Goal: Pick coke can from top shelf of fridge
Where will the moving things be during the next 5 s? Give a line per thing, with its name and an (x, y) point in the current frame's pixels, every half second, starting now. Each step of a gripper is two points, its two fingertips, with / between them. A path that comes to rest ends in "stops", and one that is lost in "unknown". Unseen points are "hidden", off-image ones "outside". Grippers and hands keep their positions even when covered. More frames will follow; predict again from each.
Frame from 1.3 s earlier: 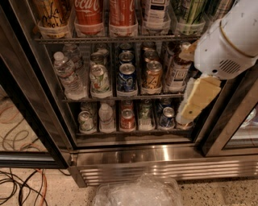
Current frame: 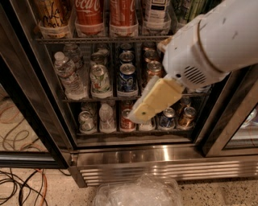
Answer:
robot gripper: (132, 118)/(159, 46) (83, 132)/(126, 63) (54, 124)/(106, 64) (49, 108)/(108, 55) (47, 101)/(110, 52) (46, 101)/(112, 58) (51, 96)/(118, 62) (59, 86)/(128, 60) (67, 75)/(137, 59) (67, 54)/(142, 37) (64, 43)/(142, 19)

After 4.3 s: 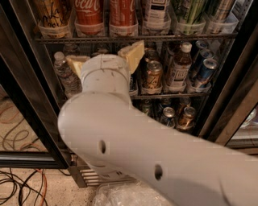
robot gripper: (68, 58)/(141, 42) (65, 47)/(142, 25) (62, 41)/(141, 18) (64, 26)/(142, 9) (75, 6)/(143, 0) (86, 2)/(141, 0) (97, 6)/(138, 5) (99, 12)/(139, 11) (100, 12)/(138, 10) (100, 9)/(137, 6) (99, 7)/(135, 3)

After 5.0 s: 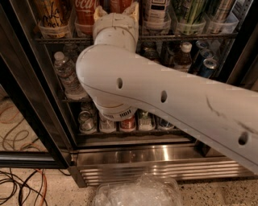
red Coca-Cola can: (123, 14) (122, 14) (121, 13) (120, 13) hidden hidden hidden (100, 18) (111, 32) (120, 42) (124, 45)
robot gripper: (99, 7)/(135, 3) (101, 5)/(137, 1) (101, 3)/(137, 0) (104, 3)/(135, 0) (100, 1)/(132, 0) (93, 0)/(128, 0) (82, 0)/(121, 0) (81, 8)/(120, 6) (92, 24)/(131, 23) (102, 37)/(138, 34) (107, 40)/(139, 36)

